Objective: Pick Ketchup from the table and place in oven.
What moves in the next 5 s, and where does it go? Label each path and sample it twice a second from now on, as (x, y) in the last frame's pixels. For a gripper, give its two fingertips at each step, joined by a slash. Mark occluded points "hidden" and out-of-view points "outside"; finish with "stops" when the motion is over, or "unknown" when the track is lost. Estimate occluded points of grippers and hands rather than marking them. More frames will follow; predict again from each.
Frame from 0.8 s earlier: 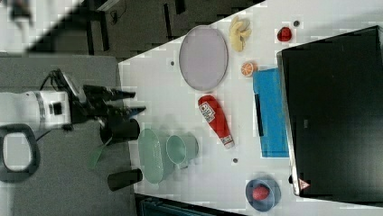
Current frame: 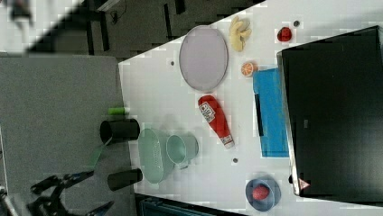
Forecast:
red ketchup bottle: (215, 119) (215, 119) (215, 119) (213, 117) (211, 115) (205, 116) (194, 120) (197, 109) (229, 110) (268, 116) hidden
black robot gripper: (94, 173)/(114, 202) (148, 155)/(164, 170) (197, 137)/(211, 139) (204, 131)/(217, 132) (211, 125)/(222, 125) (208, 124)/(218, 123) (195, 126)/(205, 126) (194, 118)/(203, 116) (224, 118)/(233, 117) (262, 121)/(272, 121) (283, 119)/(294, 119)

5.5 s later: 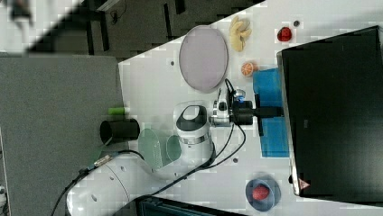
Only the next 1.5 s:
black robot gripper: (291, 113)/(304, 112) (246, 108)/(258, 115) (201, 103)/(213, 119) (161, 99)/(173, 122)

